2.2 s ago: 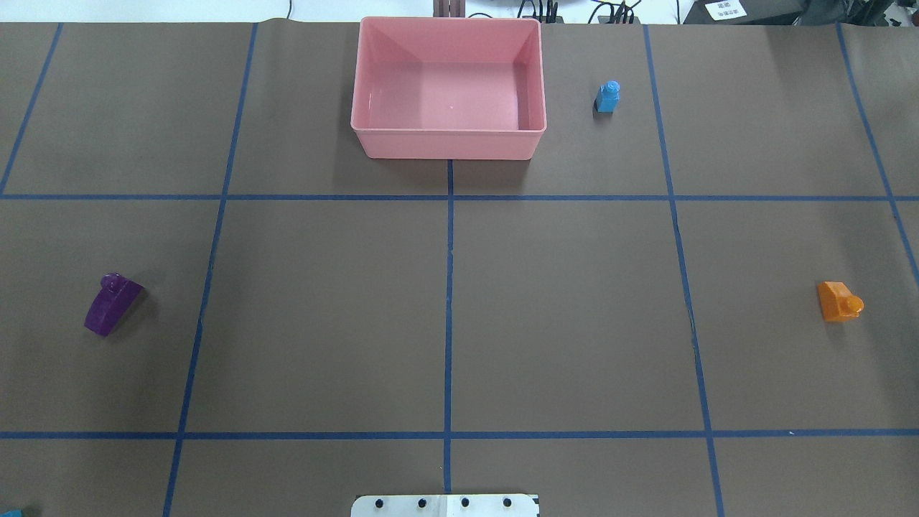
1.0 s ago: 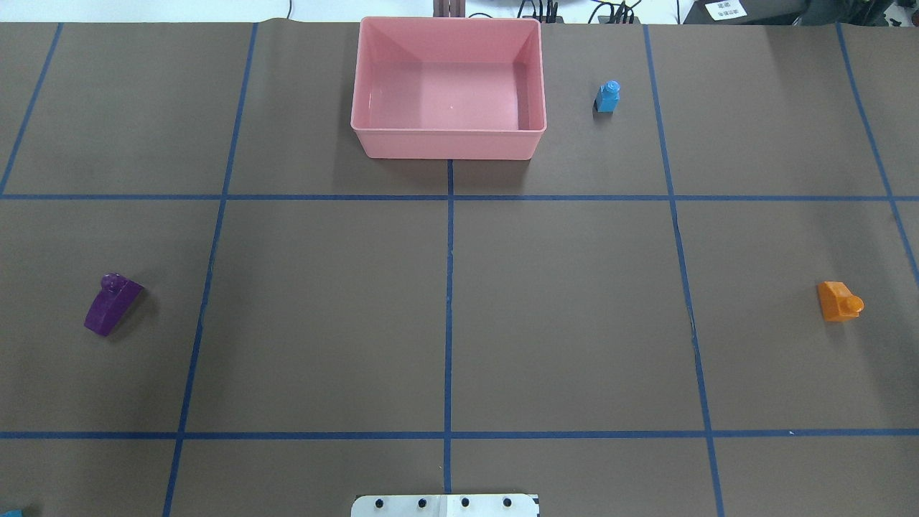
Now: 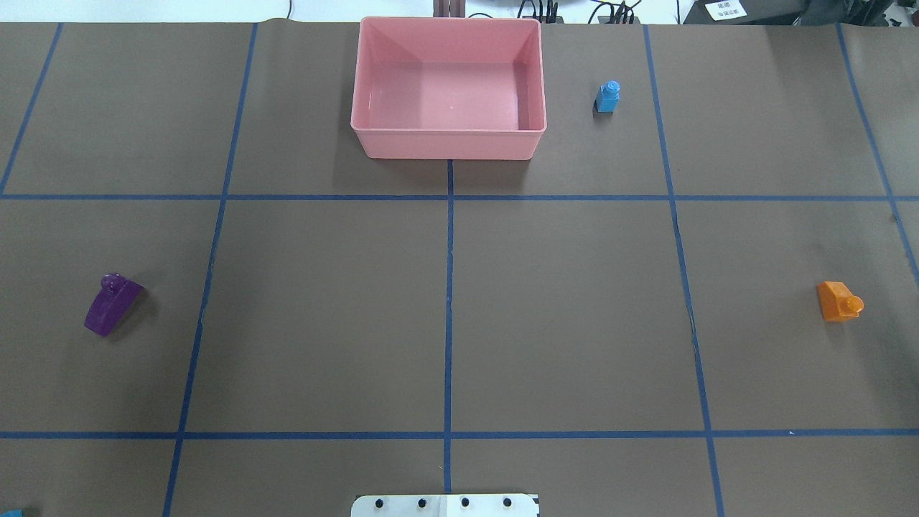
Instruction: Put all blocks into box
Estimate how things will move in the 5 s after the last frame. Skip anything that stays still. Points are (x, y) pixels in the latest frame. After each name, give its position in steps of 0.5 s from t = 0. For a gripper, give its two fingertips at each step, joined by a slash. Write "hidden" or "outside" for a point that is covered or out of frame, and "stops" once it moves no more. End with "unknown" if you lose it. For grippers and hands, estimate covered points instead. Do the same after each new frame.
orange block: (839, 302) (839, 302) (839, 302) (839, 302) (790, 266) (721, 212) (609, 152) (504, 114) (478, 98) (482, 112) (484, 118)
purple block: (112, 304) (112, 304) (112, 304) (112, 304) (112, 304) (112, 304) (112, 304) (121, 300) (214, 240) (328, 135) (392, 106)
robot's left gripper: outside outside outside/(15, 247) (3, 241)/(43, 264) (48, 269)/(84, 300) (72, 287)/(106, 319) (90, 279)/(123, 310) (108, 289)/(122, 302) (206, 226)/(222, 234) (333, 105)/(352, 109) (384, 64)/(406, 64)
robot's right gripper: outside (901, 249)/outside (837, 291)/(885, 284) (822, 312)/(869, 303) (806, 294)/(824, 291) (707, 207)/(727, 208) (579, 132)/(599, 136) (491, 108)/(510, 114) (472, 84)/(490, 91) (478, 67)/(514, 79) (562, 45)/(611, 57)

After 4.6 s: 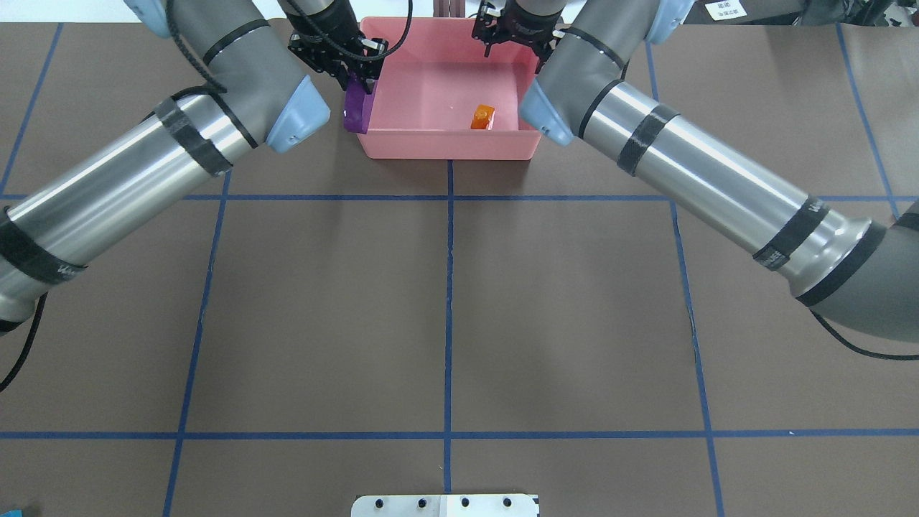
purple block: (358, 105) (405, 106) stops
small blue block: hidden (607, 98) (607, 98) (608, 94) (591, 55) (546, 26) (500, 65) (455, 105) (438, 119) stops
robot's left gripper: (350, 86)/(370, 89) (386, 58)/(419, 58) (383, 44)/(437, 42) (300, 92)/(352, 90) (142, 198)/(192, 210) outside/(42, 331) outside outside/(14, 516) outside outside outside
robot's right gripper: (494, 55)/(537, 69) (579, 46)/(628, 57) (594, 77)/(639, 86) (597, 97)/(623, 102) (598, 51)/(615, 56) (523, 17)/(542, 24) (458, 55)/(492, 68) (475, 20)/(527, 41) (604, 36)/(661, 51) (788, 140)/(854, 142) (911, 244)/outside

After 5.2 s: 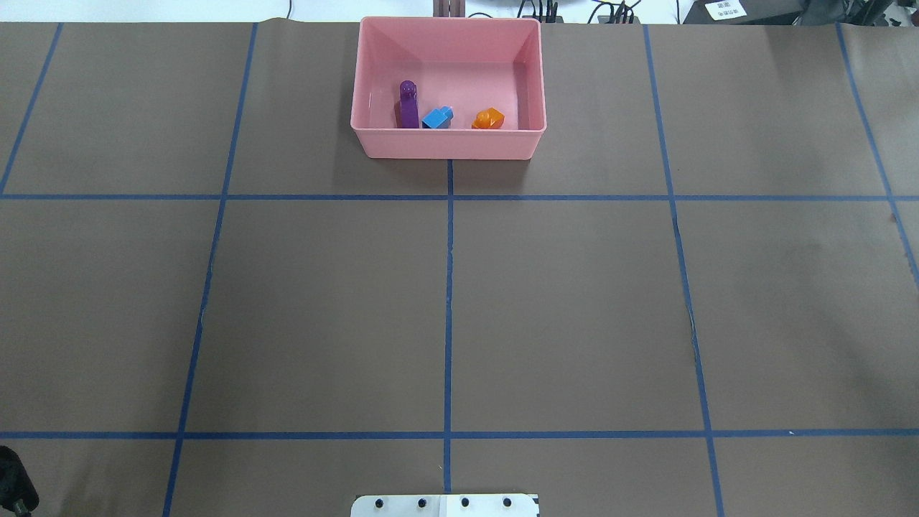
long blue four-stud block: hidden (161, 427) (265, 266) (354, 124) (393, 49) (417, 61) (448, 77) (457, 79) stops
green block: hidden hidden hidden hidden hidden hidden hidden hidden hidden (781, 135) (651, 106)
robot's left gripper: outside (149, 432)/(162, 445) (269, 246)/(288, 252) (357, 78)/(379, 77) (388, 9)/(409, 5) (385, 9)/(419, 4) (378, 2)/outside outside (332, 35)/(384, 24) (181, 29)/(231, 32) (14, 33)/(66, 52)
robot's right gripper: outside outside outside outside outside outside outside outside outside (839, 154)/(859, 159) (597, 92)/(618, 99)

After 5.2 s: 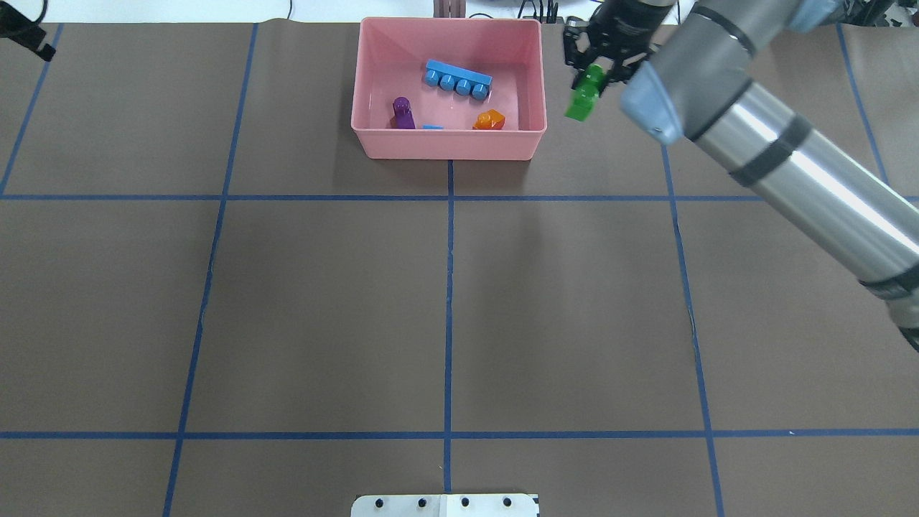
green block: (586, 92) (506, 58) (493, 86) (511, 86) stops
robot's left gripper: outside/(25, 71) outside outside outside outside outside outside outside outside outside outside
robot's right gripper: (546, 75)/(567, 82) (494, 49)/(512, 57) (486, 50)/(522, 66) (655, 87)/(707, 106) (908, 196)/outside outside outside outside outside outside outside

